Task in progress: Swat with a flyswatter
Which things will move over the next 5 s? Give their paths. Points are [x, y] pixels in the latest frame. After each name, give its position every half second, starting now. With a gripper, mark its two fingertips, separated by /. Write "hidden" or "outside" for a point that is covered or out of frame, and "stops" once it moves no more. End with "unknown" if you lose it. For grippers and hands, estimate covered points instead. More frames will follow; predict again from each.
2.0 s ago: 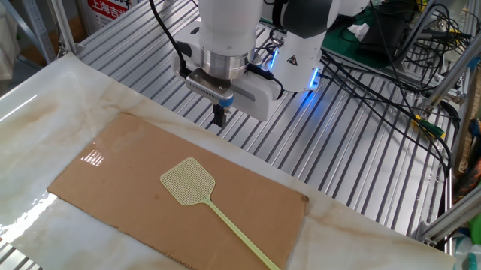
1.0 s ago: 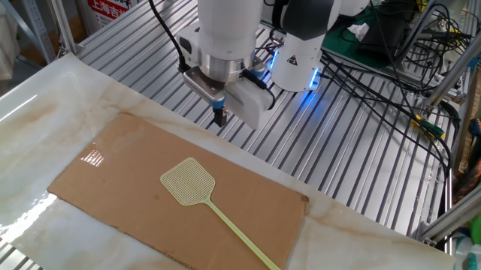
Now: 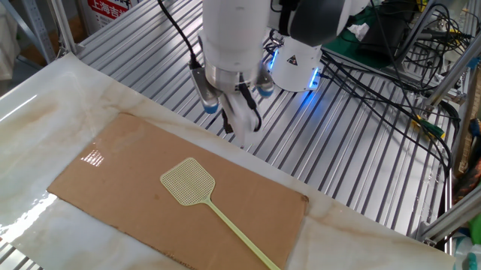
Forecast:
gripper: [229, 131]/[229, 131] [234, 136]/[234, 136] [242, 144]/[242, 144] [249, 151]/[249, 151] [251, 154]/[251, 154] [251, 156]/[251, 156] [253, 156]/[253, 156] [256, 159]/[256, 159] [260, 165]/[260, 165] [267, 175]/[267, 175] [275, 188]/[275, 188]

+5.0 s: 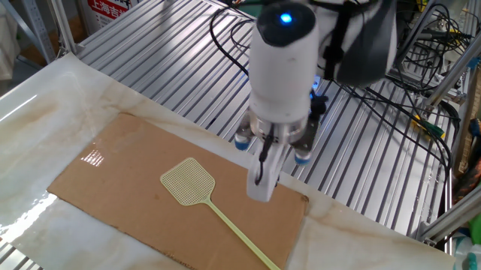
gripper: [274, 186]/[274, 186] [284, 202]/[284, 202] [289, 219]/[289, 219] [296, 237]/[296, 237] [297, 242]/[297, 242] [298, 251]/[298, 251] [296, 255]/[296, 255] [294, 260]/[294, 260] [291, 264]/[291, 264] stops

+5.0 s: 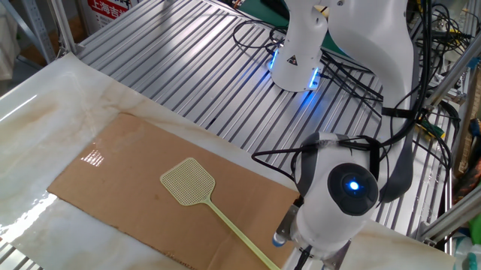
gripper: [290, 264]/[290, 264] [290, 264]/[290, 264] [290, 264]/[290, 264] [290, 264]/[290, 264] [290, 264]/[290, 264] [300, 250]/outside [300, 255]/outside [299, 255]/outside [298, 260]/outside [296, 266]/outside [295, 268]/outside

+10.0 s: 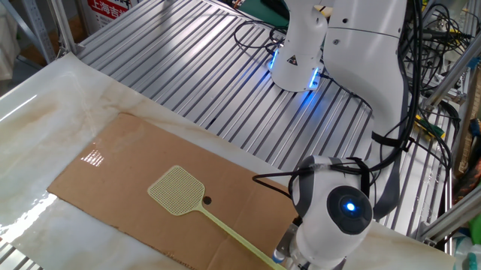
light green flyswatter: [215, 219] [216, 213] [217, 202] [217, 197] [216, 195] [216, 195] [216, 197] [217, 198] [220, 201] [231, 205] [244, 213]
gripper: [295, 267]/outside outside [293, 258]/[290, 264] [294, 253]/[291, 259] [295, 249]/[292, 255] [295, 249]/[292, 255] [295, 249]/[292, 255] [295, 249]/[293, 255] [294, 248]/[292, 255] [311, 254]/[308, 260] [327, 262]/[325, 268]

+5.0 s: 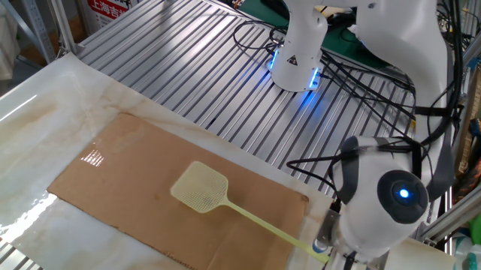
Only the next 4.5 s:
light green flyswatter: [244, 213] [247, 219] [250, 222] [249, 221] [246, 215] [242, 210] [238, 207] [231, 206] [224, 205] [221, 204]
gripper: [328, 262]/[326, 268] outside outside outside [330, 262]/[328, 268] [328, 257]/[326, 264] [323, 249]/[322, 255] [315, 245]/[313, 251] [311, 245]/[309, 251] [299, 241]/[298, 248]

